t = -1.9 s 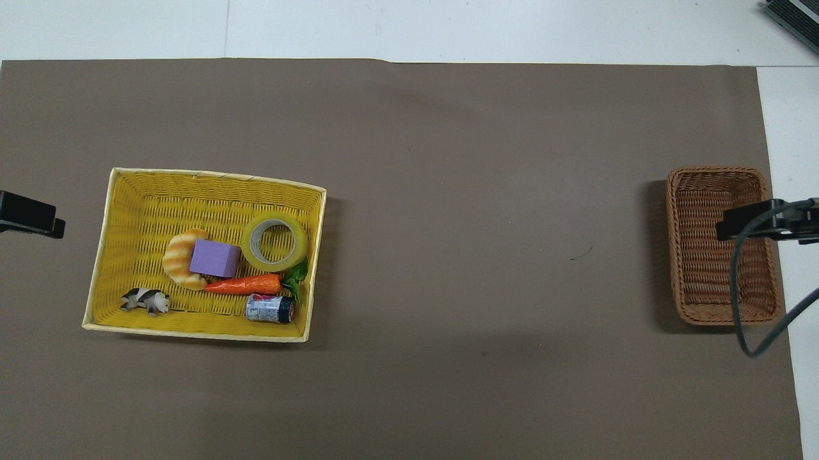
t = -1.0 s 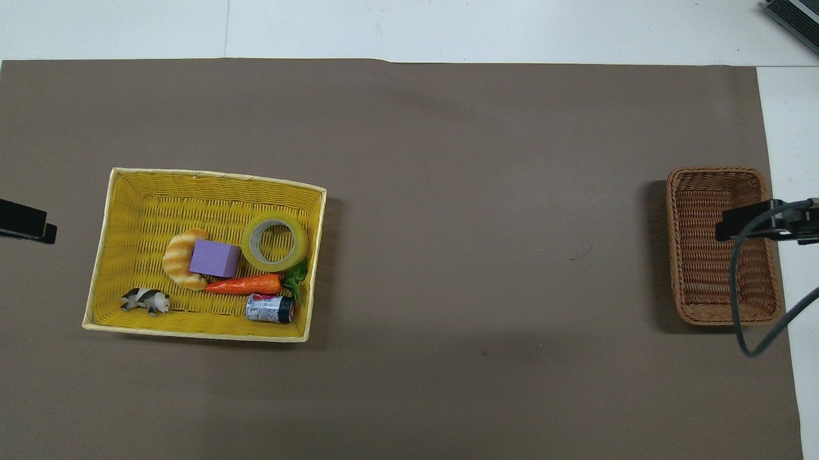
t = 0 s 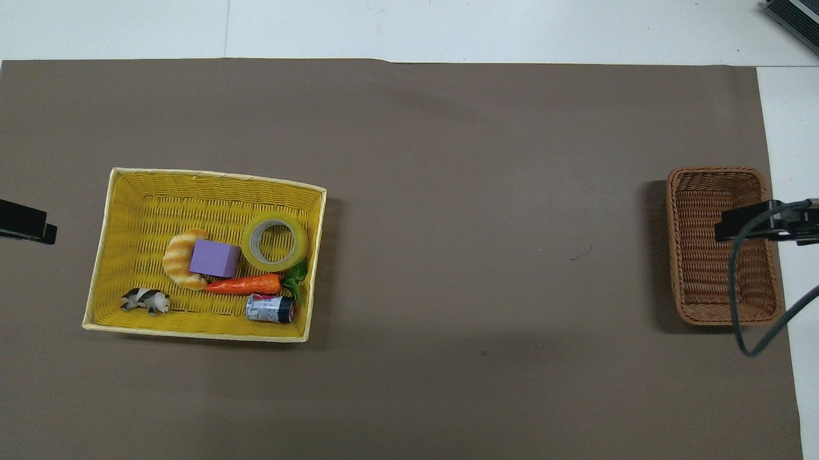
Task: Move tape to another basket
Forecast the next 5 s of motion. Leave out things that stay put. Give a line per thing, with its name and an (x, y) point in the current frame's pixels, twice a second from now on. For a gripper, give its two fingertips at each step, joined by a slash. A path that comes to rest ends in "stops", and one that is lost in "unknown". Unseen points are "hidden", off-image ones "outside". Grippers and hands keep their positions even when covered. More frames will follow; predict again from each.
robot's left gripper: (45, 234)/outside (45, 234)/outside (45, 234)/outside (45, 234)/outside (45, 234)/outside (60, 236)/outside (114, 240)/(46, 236) (191, 237)/(134, 230) (246, 235)/(199, 226) (266, 237)/(239, 231) (271, 243)/(252, 238)

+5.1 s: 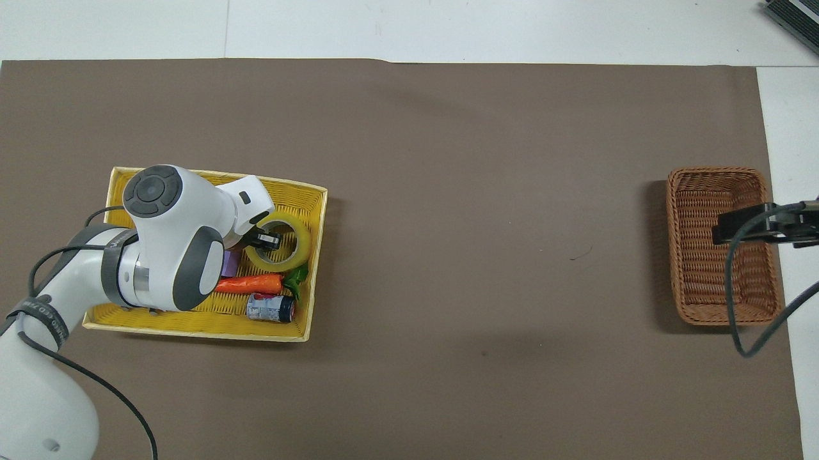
yellow tape roll: (278, 241) (261, 222) (276, 214) (364, 234) (443, 252) (480, 258) (506, 257) (532, 266) (546, 266) (655, 252) (722, 236)
robot's left gripper: (269, 241)/(252, 238) (244, 220)/(232, 219) (257, 218)/(243, 220) (346, 241)/(332, 246) (425, 261)/(411, 267) (457, 263)/(443, 268) (486, 261)/(471, 266) (509, 261)/(479, 271) (485, 243)/(424, 270) (350, 205)/(293, 230) (219, 188)/(157, 196)
robot's right gripper: (794, 238)/(718, 235) (794, 238)/(718, 235) (732, 242)/(669, 238) (615, 250)/(565, 240) (534, 247)/(488, 237) (548, 262)/(504, 256) (546, 268)/(506, 267) (544, 275)/(538, 275) (547, 273)/(547, 273) (646, 254)/(646, 254) (727, 241)/(727, 241)

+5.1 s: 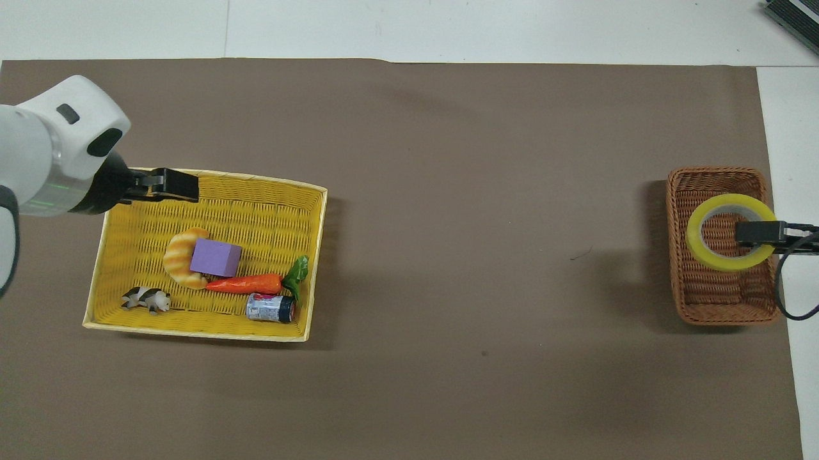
yellow tape roll: (732, 233) (738, 248) (737, 252) (730, 247) stops
robot's left gripper: (188, 193)/(125, 195) (105, 232)/(33, 225) (84, 234)/(11, 229) stops
robot's right gripper: (730, 239)/(730, 239) (738, 251)/(738, 251) (739, 253)/(739, 253) (732, 251)/(728, 251) (750, 245)/(729, 244) (791, 192)/(756, 201) (802, 168)/(745, 179) (754, 203)/(691, 199) (813, 232)/(737, 225) (781, 242)/(705, 232) (791, 247)/(715, 238)

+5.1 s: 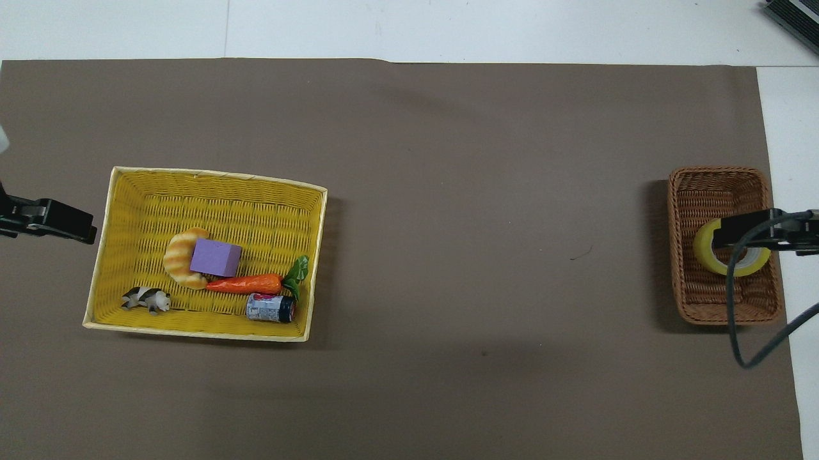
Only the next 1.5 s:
robot's right gripper: (797, 246)/(719, 239) (804, 244)/(727, 238) (812, 245)/(735, 236) (816, 245)/(739, 236)

